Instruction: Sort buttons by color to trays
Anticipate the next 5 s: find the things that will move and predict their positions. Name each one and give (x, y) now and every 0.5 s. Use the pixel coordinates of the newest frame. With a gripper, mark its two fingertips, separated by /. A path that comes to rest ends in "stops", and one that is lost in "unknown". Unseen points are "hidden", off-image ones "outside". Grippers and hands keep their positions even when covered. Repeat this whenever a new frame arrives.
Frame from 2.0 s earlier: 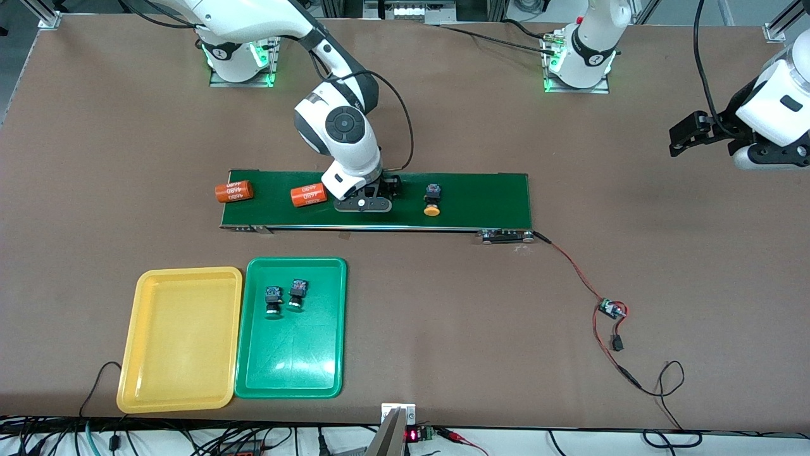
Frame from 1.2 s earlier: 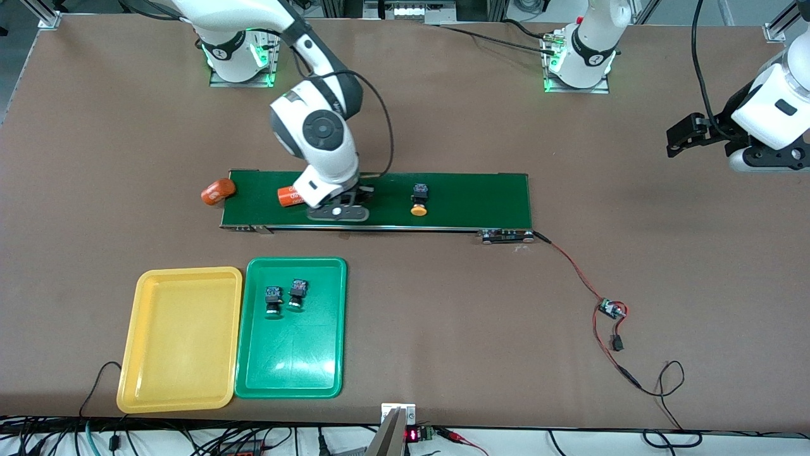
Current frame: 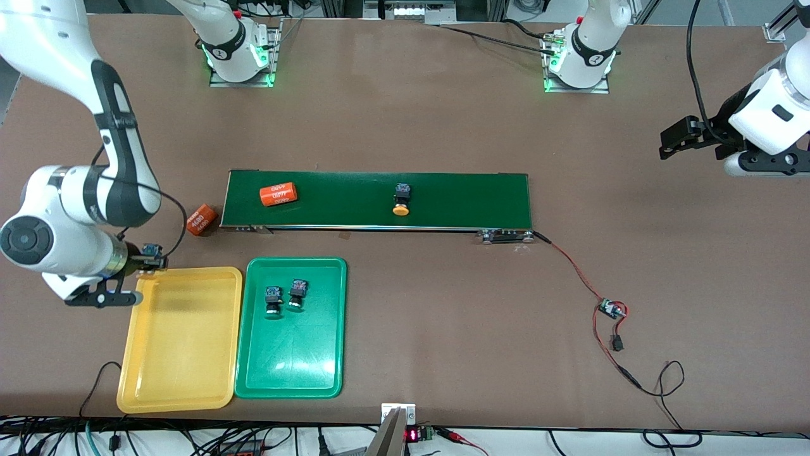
orange cylinder: (278, 194) (271, 194) (264, 194) (258, 194) (251, 194) (244, 194) (238, 193) (230, 192) (222, 192) (212, 188) (205, 182)
yellow push button: (151, 260) (153, 297) (163, 303) stops
yellow push button: (401, 200) (394, 200) (387, 199) (380, 199) (374, 199) (366, 199) (359, 199) (352, 199) (346, 199) (343, 199) hidden
robot's right gripper: (144, 267)/(161, 267) (148, 304)/(164, 305) (150, 308)/(175, 308) (150, 288)/(186, 289) (192, 231)/(230, 235) (260, 198)/(297, 204) (303, 196)/(338, 200) (312, 196)/(347, 196) (317, 196)/(351, 196) (323, 200)/(351, 199) (329, 204)/(344, 204)

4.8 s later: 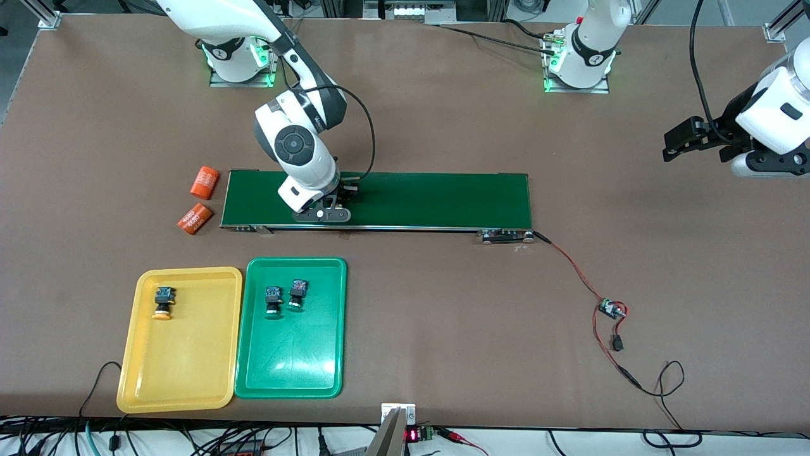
orange cylinder: (205, 182) hidden hidden hidden hidden (140, 166) (140, 166) (140, 166) hidden (140, 166) (140, 166)
yellow push button: hidden hidden (230, 251) (223, 265) (212, 287) (204, 306) stops
robot's right gripper: (329, 201)/(345, 201) (310, 215)/(327, 215) (243, 248)/(262, 248) (205, 276)/(223, 276) (200, 302)/(217, 302) (198, 309)/(214, 308) (190, 313)/(224, 311) (164, 293)/(203, 291) (119, 242)/(163, 242) (82, 187)/(129, 188) (72, 162)/(120, 162)

